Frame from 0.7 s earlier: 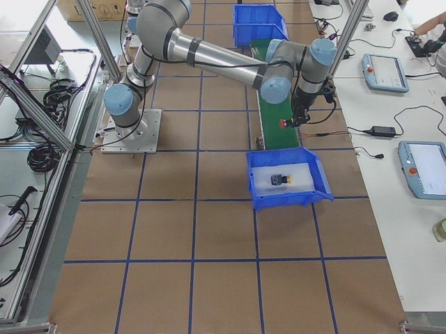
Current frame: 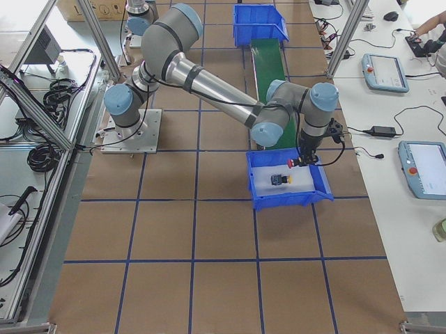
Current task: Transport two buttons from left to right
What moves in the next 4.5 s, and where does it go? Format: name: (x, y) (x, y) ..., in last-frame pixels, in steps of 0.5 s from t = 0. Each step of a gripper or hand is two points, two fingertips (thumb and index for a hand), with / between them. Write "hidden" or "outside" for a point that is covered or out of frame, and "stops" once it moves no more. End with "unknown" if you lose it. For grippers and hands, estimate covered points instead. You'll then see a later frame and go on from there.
red-capped push button: (297, 163) (301, 171) (302, 175) stops
human hand: (419, 35)/(413, 37) outside outside outside (420, 33)/(415, 33) (420, 32)/(415, 32) (420, 32)/(415, 32) (422, 33)/(417, 33) (429, 37)/(424, 38) (430, 38)/(425, 39)
robot's right gripper: (303, 158)/(305, 165) (307, 168)/(310, 175) (305, 171)/(307, 178) (304, 168)/(308, 179) (304, 142)/(311, 159) (291, 83)/(296, 98) (261, 55)/(265, 69) (256, 51)/(259, 65) (259, 48)/(261, 62) (260, 48)/(261, 62)

